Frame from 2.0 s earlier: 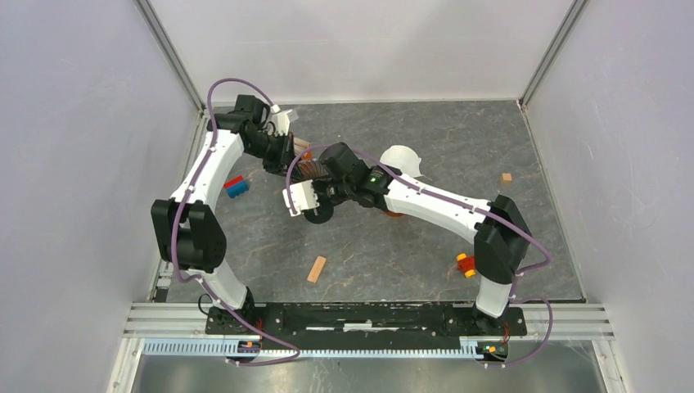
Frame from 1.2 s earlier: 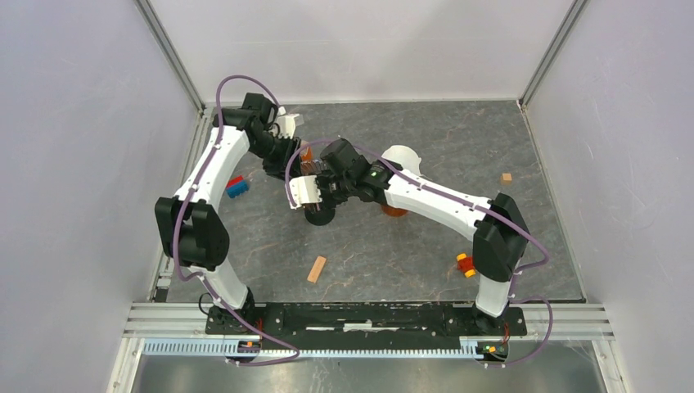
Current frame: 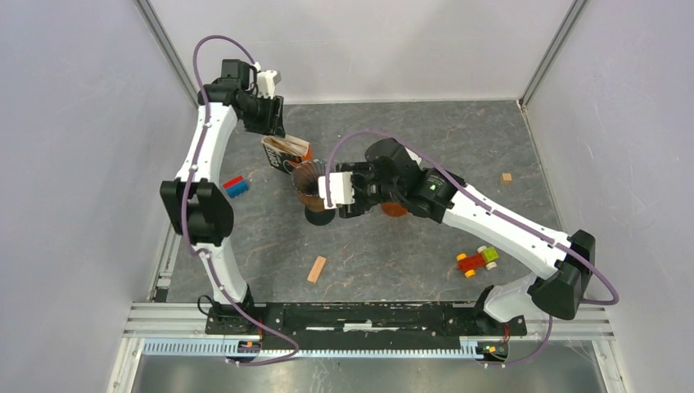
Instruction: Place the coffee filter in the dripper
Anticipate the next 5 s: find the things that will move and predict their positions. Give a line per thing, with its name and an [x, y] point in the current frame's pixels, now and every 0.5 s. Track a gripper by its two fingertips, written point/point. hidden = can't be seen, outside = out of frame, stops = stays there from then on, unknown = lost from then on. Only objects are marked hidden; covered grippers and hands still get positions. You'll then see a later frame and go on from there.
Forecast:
robot's left gripper: [271, 133]/[285, 136] [279, 133]/[291, 138] [277, 141]/[285, 145] [280, 149]/[282, 150] [281, 138]/[281, 138] [277, 141]/[283, 144] [282, 149]/[282, 149] [283, 140]/[283, 140] [279, 140]/[286, 143] [283, 141]/[288, 144] [286, 145]/[286, 145]
robot's right gripper: [344, 200]/[342, 175] [355, 202]/[353, 177] [361, 207]/[359, 183] [365, 209]/[363, 185] stops

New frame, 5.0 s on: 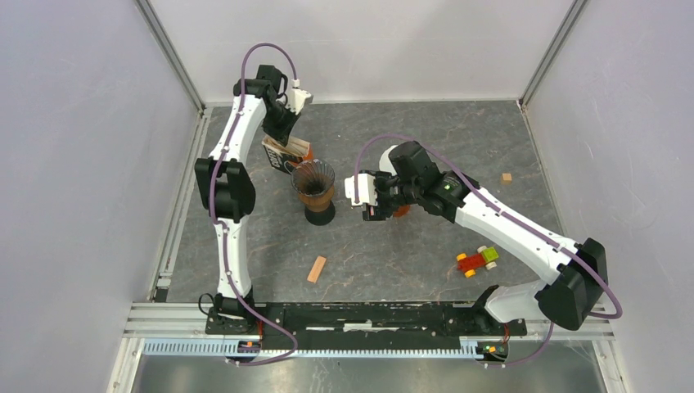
robot's left gripper: [286, 145]/[286, 145] [286, 139]/[286, 139] [281, 131]/[286, 135] [279, 130]/[282, 135] [278, 134]/[281, 139] [281, 142]/[281, 142] [281, 138]/[281, 138] [278, 130]/[280, 136] [272, 129]/[275, 136] [276, 122]/[279, 129] [280, 125]/[283, 132]

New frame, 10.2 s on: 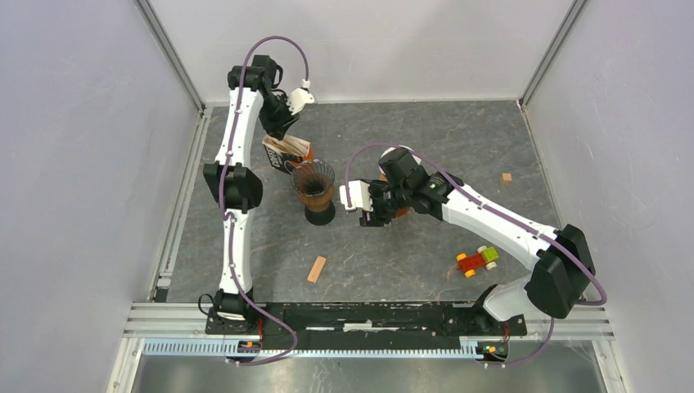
brown paper coffee filter: [287, 148] [287, 148] [287, 148] [287, 148] [287, 148] [287, 148] [287, 145] [287, 143] [286, 135] [286, 115] [326, 142]
robot's left gripper: [280, 133]/[282, 139] [284, 134]/[286, 139] [284, 139]/[286, 143] [284, 138]/[285, 140] [284, 137]/[285, 141] [284, 140]/[284, 142] [284, 141]/[284, 141] [281, 130]/[281, 130] [276, 126]/[276, 126] [261, 103]/[261, 103] [307, 132]/[307, 132]
robot's right gripper: [365, 222]/[362, 199] [365, 222]/[362, 200] [365, 222]/[362, 200] [365, 222]/[362, 200] [366, 223]/[363, 201] [366, 223]/[363, 201] [366, 224]/[363, 202] [366, 225]/[363, 203] [366, 225]/[363, 203] [358, 202]/[358, 178] [360, 164]/[366, 134]

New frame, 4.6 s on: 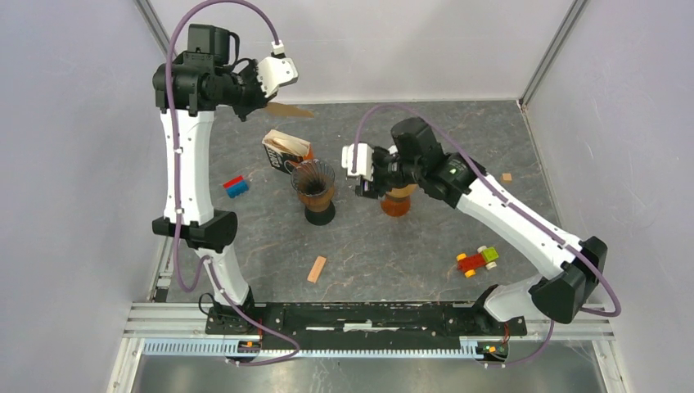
brown paper coffee filter: [286, 111] [336, 150] [347, 164] [351, 170] [355, 176] [362, 186] [362, 188] [358, 189] [362, 198] stops
robot's left gripper: [268, 104]/[268, 104] [312, 142]/[312, 142] [326, 157]/[326, 157] [329, 163]/[329, 163] [335, 164]/[337, 178] [354, 166]/[355, 198] [351, 180]/[353, 197] [344, 190]/[344, 190] [346, 199]/[346, 199] stops
robot's right gripper: [355, 189]/[356, 164] [365, 163]/[372, 133] [376, 194]/[378, 165] [376, 187]/[378, 170] [375, 184]/[375, 184] [376, 186]/[376, 186] [374, 185]/[374, 185] [372, 198]/[373, 182] stops

